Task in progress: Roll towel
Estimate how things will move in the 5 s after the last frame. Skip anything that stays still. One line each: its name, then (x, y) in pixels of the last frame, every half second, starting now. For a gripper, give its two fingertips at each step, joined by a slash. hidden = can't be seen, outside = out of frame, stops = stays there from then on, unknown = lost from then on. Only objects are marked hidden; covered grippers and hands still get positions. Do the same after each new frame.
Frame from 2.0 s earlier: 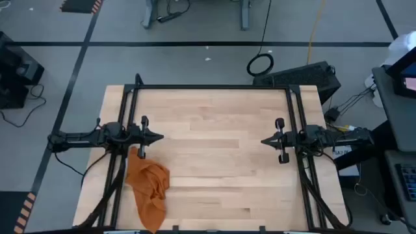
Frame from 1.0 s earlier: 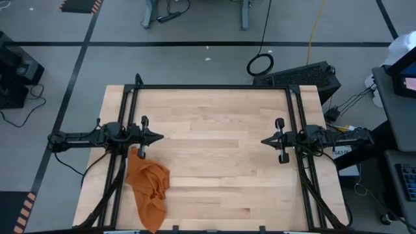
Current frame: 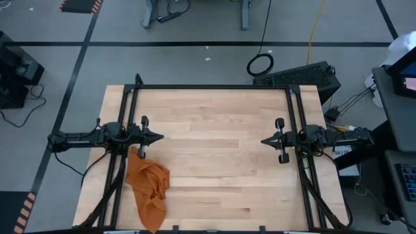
orange towel: (149, 187) (149, 187) (149, 187) (149, 187) (149, 187) (149, 187) (149, 187) (149, 187) (149, 187) (155, 186) (169, 183)
robot's left gripper: (164, 137)/(164, 137) (164, 137)/(164, 137) (164, 137)/(164, 137) (164, 137)/(164, 137) (164, 137)/(164, 137) (164, 137)/(164, 137) (160, 130)/(160, 130) (158, 133)/(159, 136) (150, 156)/(154, 163) (148, 166)/(151, 172) (179, 170)/(179, 170)

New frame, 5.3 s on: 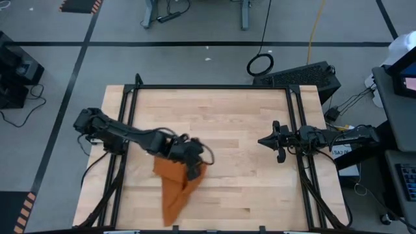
orange towel: (177, 182) (197, 171) (206, 168) (210, 168) (214, 168) (216, 169) stops
robot's left gripper: (203, 157)/(203, 157) (230, 146)/(230, 147) (236, 146)/(236, 147) (241, 146)/(241, 147) (243, 150)/(243, 151) (242, 156)/(245, 162) (227, 146)/(231, 154) (206, 143)/(211, 150) (199, 140)/(201, 145) (203, 143)/(203, 143) (198, 138)/(202, 146)
robot's right gripper: (258, 142)/(258, 142) (258, 151)/(257, 147) (258, 154)/(257, 147) (260, 161)/(258, 153) (261, 162)/(259, 155) (259, 158)/(258, 150) (260, 161)/(258, 153) (258, 161)/(257, 154) stops

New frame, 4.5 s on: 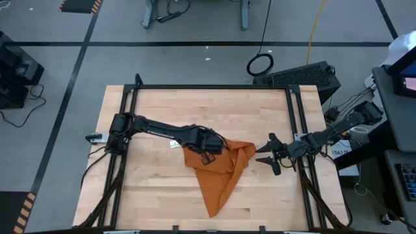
orange towel: (217, 169) (217, 169) (217, 169) (217, 169) (217, 169) (217, 169) (217, 169) (215, 168) (213, 167) (214, 167) (212, 161)
robot's left gripper: (203, 143)/(203, 143) (198, 138)/(202, 146) (204, 139)/(204, 140) (204, 142)/(207, 147) (203, 135)/(207, 142) (202, 136)/(203, 137) (201, 145)/(204, 151) (200, 152)/(200, 154) (197, 146)/(198, 148) (195, 140)/(197, 146) (202, 141)/(202, 141)

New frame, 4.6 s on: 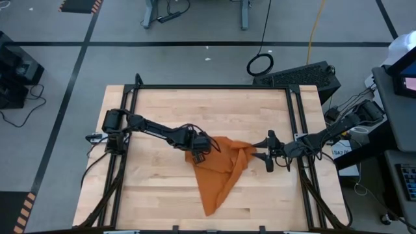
orange towel: (214, 166) (211, 160) (209, 153) (207, 149) (206, 148) (205, 148) (205, 149) (204, 151) (207, 146) stops
robot's left gripper: (198, 141)/(200, 146) (203, 140)/(203, 140) (203, 129)/(203, 129) (205, 119)/(205, 119) (207, 126)/(207, 126) (205, 129)/(205, 129) (203, 125)/(203, 125) (195, 115)/(195, 115) (205, 98)/(205, 98) (192, 126)/(194, 133) (180, 155)/(182, 162)
robot's right gripper: (251, 154)/(252, 147) (251, 154)/(252, 147) (251, 156)/(251, 149) (246, 142)/(248, 135) (230, 134)/(233, 126) (227, 131)/(229, 124) (229, 139)/(230, 137) (233, 145)/(233, 144) (250, 163)/(250, 163) (256, 181)/(257, 174) (247, 163)/(250, 155)

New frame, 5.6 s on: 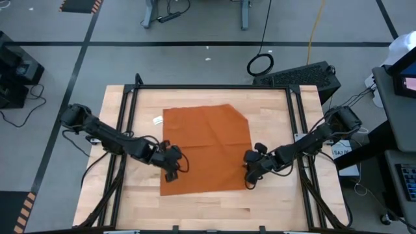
orange towel: (205, 150) (205, 150) (205, 152) (203, 160) (204, 160) (205, 159) (206, 159) (207, 162) stops
robot's left gripper: (180, 160)/(181, 167) (183, 151)/(184, 159) (176, 144)/(178, 150) (180, 147)/(181, 153) (188, 139)/(189, 145) (179, 140)/(180, 145) (174, 145)/(175, 150) (182, 147)/(183, 153) (186, 147)/(186, 153) (191, 141)/(192, 147) (195, 139)/(196, 145)
robot's right gripper: (243, 166)/(244, 161) (241, 145)/(243, 140) (240, 137)/(242, 133) (242, 136)/(244, 131) (242, 121)/(246, 117) (240, 124)/(244, 121) (251, 126)/(255, 123) (255, 138)/(258, 133) (254, 139)/(256, 134) (256, 137)/(258, 132) (250, 133)/(251, 127)

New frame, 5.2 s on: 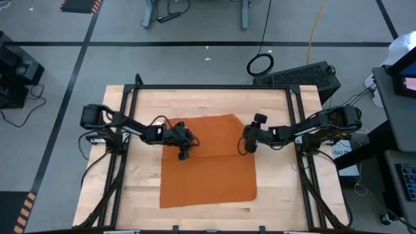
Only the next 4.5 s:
orange towel: (207, 162) (207, 158) (207, 158) (206, 160) (205, 162) (205, 162) (204, 162) (203, 163) (201, 160) (200, 157)
robot's left gripper: (194, 139)/(195, 145) (189, 137)/(190, 142) (189, 140)/(189, 146) (190, 140)/(191, 146) (197, 130)/(198, 136) (202, 134)/(202, 140) (199, 137)/(199, 142) (188, 143)/(189, 148) (185, 137)/(186, 143) (186, 137)/(187, 142)
robot's right gripper: (244, 132)/(245, 126) (238, 130)/(240, 125) (252, 130)/(254, 125) (239, 135)/(240, 129) (240, 133)/(241, 127) (235, 123)/(236, 117) (229, 117)/(229, 112) (225, 117)/(224, 111) (238, 125)/(238, 122) (234, 119)/(233, 115)

